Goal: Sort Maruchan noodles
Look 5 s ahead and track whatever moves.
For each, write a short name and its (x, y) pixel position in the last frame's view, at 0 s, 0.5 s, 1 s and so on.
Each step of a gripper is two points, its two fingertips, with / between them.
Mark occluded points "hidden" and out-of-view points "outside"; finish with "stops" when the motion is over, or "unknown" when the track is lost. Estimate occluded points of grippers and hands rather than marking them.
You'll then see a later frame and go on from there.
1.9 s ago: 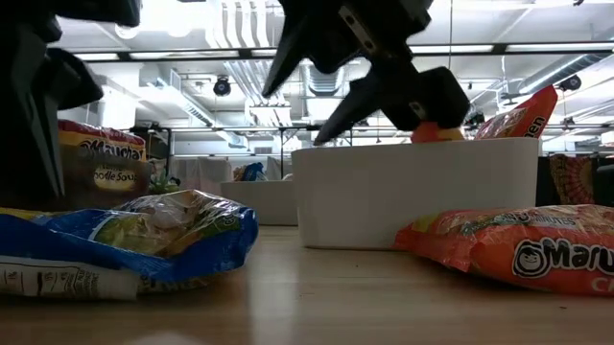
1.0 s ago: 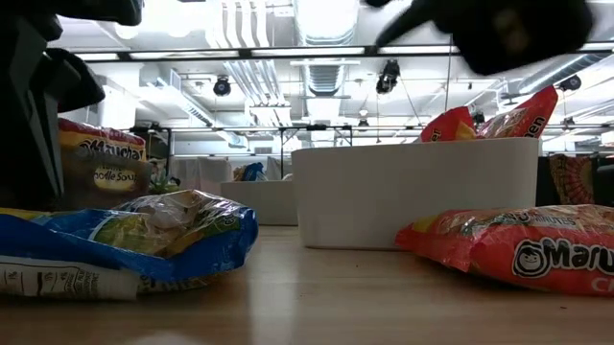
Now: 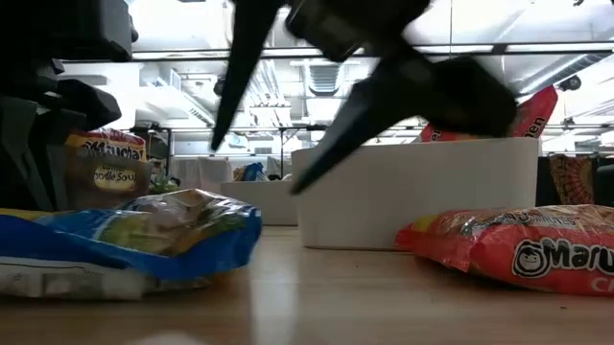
blue noodle packet: (123, 245) (116, 241) (109, 236) (144, 120) (206, 11) (274, 34) (300, 145) (296, 159) (293, 172) (293, 179) (293, 183)
robot's left gripper: (59, 250)/(59, 250) (72, 250)/(72, 250) (79, 257)/(79, 257) (88, 158)/(88, 158) outside outside outside (188, 31)/(188, 31) (190, 32)/(190, 32) (189, 31)/(189, 31) (196, 29)/(196, 29)
robot's right gripper: (230, 176)/(295, 210) (196, 204)/(252, 236) (121, 250)/(166, 278) (148, 102)/(148, 102) outside (282, 9)/(282, 9) (301, 119)/(301, 119) (288, 160)/(288, 161) (283, 144)/(291, 151) (296, 129)/(300, 133) (290, 185)/(290, 185)

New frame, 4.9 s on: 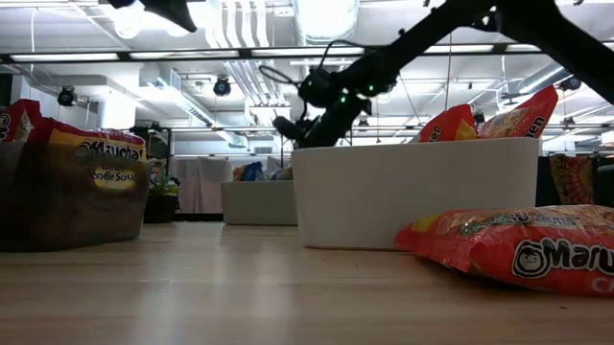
robot's left gripper: (194, 29)/(194, 29) (198, 29)/(198, 29) (198, 30)/(198, 30) (198, 30)/(198, 30) (198, 30)/(198, 30) (199, 30)/(199, 30) (202, 30)/(202, 30) (187, 38)/(187, 38) outside outside outside
robot's right gripper: (289, 177)/(290, 177) (286, 147)/(286, 147) (293, 187)/(293, 187) (286, 154)/(286, 154) (308, 180)/(308, 180) (313, 180)/(313, 180) (308, 159)/(308, 159) (308, 90)/(308, 90) (334, 62)/(335, 62) (352, 50)/(352, 50) (359, 32)/(359, 32)

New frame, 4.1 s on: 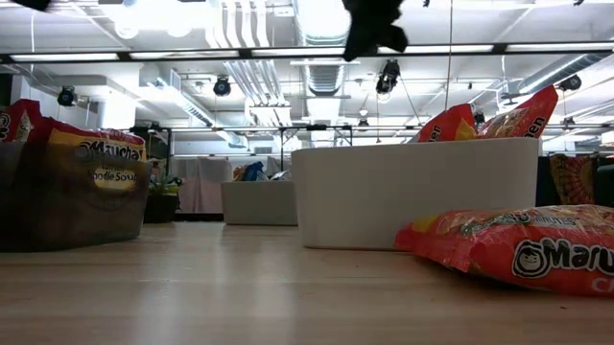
orange noodle packet: hidden hidden hidden hidden hidden (209, 54) (303, 75) (377, 96) (367, 119) (357, 141) (350, 154)
robot's left gripper: outside outside outside outside (59, 27)/(59, 27) (233, 16)/(233, 16) (350, 30)/(350, 30) (381, 63)/(381, 63) (355, 100)/(355, 100) (350, 109)/(352, 108) (314, 127)/(321, 125)
robot's right gripper: (345, 63)/(345, 63) (352, 46)/(352, 46) (359, 31)/(359, 31) (359, 31)/(359, 31) (361, 23)/(361, 23) outside outside outside outside outside outside

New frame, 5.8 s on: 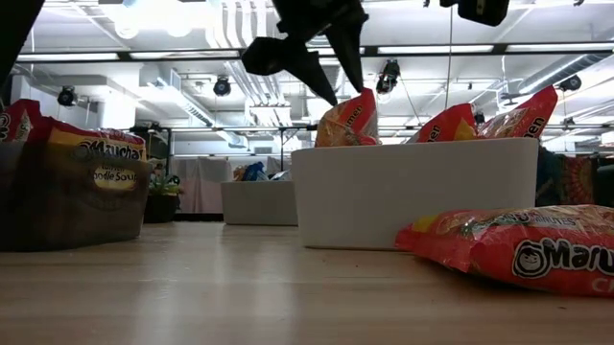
orange noodle packet: (347, 151) (348, 151) (346, 159) (347, 172) (345, 174) (338, 170) (334, 176) stops
robot's left gripper: (333, 103)/(354, 92) (347, 86)/(372, 69) (326, 126)/(354, 114) (321, 154)/(353, 143) (330, 147)/(331, 146) (319, 142)/(319, 142) (313, 151)/(314, 150) (309, 63)/(311, 62) outside outside outside
robot's right gripper: (445, 10)/(445, 10) (445, 11)/(445, 11) (447, 23)/(447, 23) (456, 50)/(456, 50) (458, 57)/(458, 57) (457, 56)/(457, 57) (454, 56)/(454, 56) outside outside outside outside

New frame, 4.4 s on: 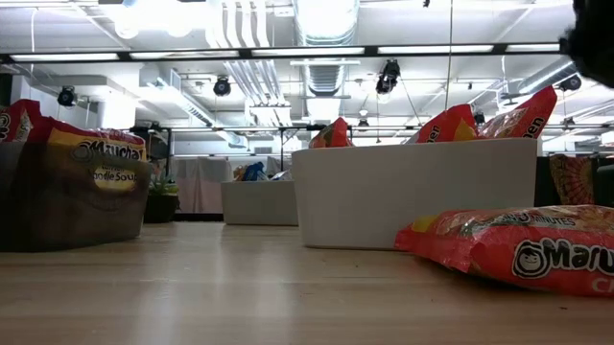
orange noodle packet: (528, 249) (525, 250) (523, 251) (523, 251) (515, 252) (506, 244) (507, 226) (523, 192) (512, 97) (455, 15) (423, 56)
robot's left gripper: outside outside outside (395, 64)/(402, 55) (443, 222)/(454, 220) (427, 253)/(438, 252) (437, 254)/(448, 252) (436, 201)/(447, 195) outside outside (310, 43)/(310, 41)
robot's right gripper: outside outside outside outside outside (575, 196)/outside (498, 197)/(520, 249) (529, 214)/(529, 215) outside outside (411, 1)/(411, 1)

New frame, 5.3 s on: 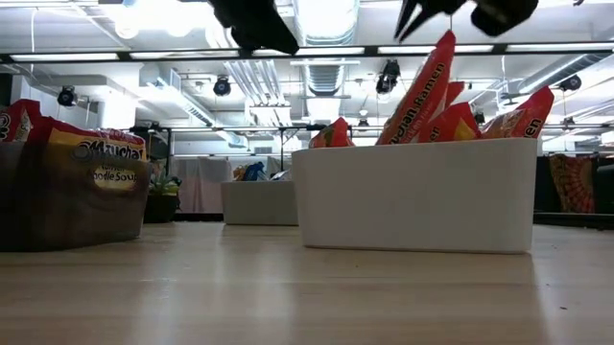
orange noodle packet: (443, 169) (443, 169) (443, 169) (440, 168) (426, 169) (420, 170) (420, 171) (400, 172) stops
orange noodle packet: (335, 176) (335, 176) (335, 176) (333, 177) (319, 177) (312, 177) (312, 177) (291, 177) (286, 177) stops
orange noodle packet: (420, 107) (420, 107) (406, 117) (390, 127) (378, 140) (377, 143) (374, 143) (364, 155) stops
orange noodle packet: (501, 154) (501, 154) (501, 154) (498, 155) (481, 156) (472, 157) (472, 157) (448, 158) (442, 158) stops
white plastic bin: (415, 196) (415, 196) (415, 196) (412, 196) (395, 196) (387, 196) (387, 196) (362, 196) (356, 196) stops
robot's left gripper: (295, 52)/(294, 49) (288, 86)/(287, 83) (297, 85)/(296, 82) (297, 85)/(297, 82) (297, 85)/(297, 82) (299, 78)/(299, 74) (307, 46)/(307, 42) (305, 44)/(306, 40) (289, 1)/outside outside outside
robot's right gripper: (399, 45)/(399, 45) (410, 50)/(410, 50) (424, 103)/(424, 103) (393, 160)/(393, 160) (371, 164)/(371, 164) (391, 177)/(391, 177) (369, 148)/(369, 148) (360, 184)/(360, 184) (373, 122)/(373, 122) (380, 70)/(380, 70) (397, 26)/(397, 26)

